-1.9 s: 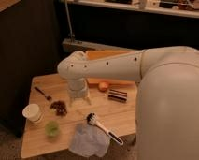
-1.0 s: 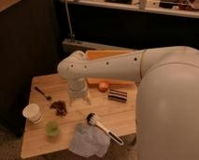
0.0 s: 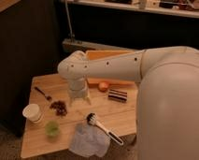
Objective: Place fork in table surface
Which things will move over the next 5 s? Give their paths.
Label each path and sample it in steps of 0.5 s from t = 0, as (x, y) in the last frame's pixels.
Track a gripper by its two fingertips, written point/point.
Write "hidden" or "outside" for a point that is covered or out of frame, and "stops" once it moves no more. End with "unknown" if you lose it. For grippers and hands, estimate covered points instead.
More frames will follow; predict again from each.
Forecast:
robot's right gripper: (70, 104)/(89, 102) (71, 95)/(89, 90) (74, 85)/(89, 79) (68, 82)/(82, 75) (53, 77)/(66, 70) (49, 85)/(60, 77) (45, 93)/(55, 85) (43, 98)/(53, 89) (43, 100)/(53, 91) (44, 102)/(52, 94) (48, 100)/(50, 97)

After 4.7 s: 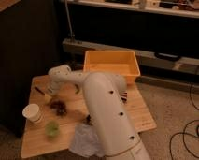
metal fork: (43, 94) (41, 96) (39, 97) (44, 97) (51, 92) (56, 86) (62, 83) (69, 83) (78, 89) (80, 98) (79, 105)
robot's right gripper: (46, 101)/(51, 95) (48, 100)/(50, 98) (49, 96)/(51, 94) (54, 87)/(57, 86) (57, 82)/(60, 80) (65, 75)/(67, 74) (67, 71)/(70, 70) (78, 73)/(81, 72) (84, 81)/(87, 80) (89, 90)/(92, 89) (89, 100)/(92, 99)

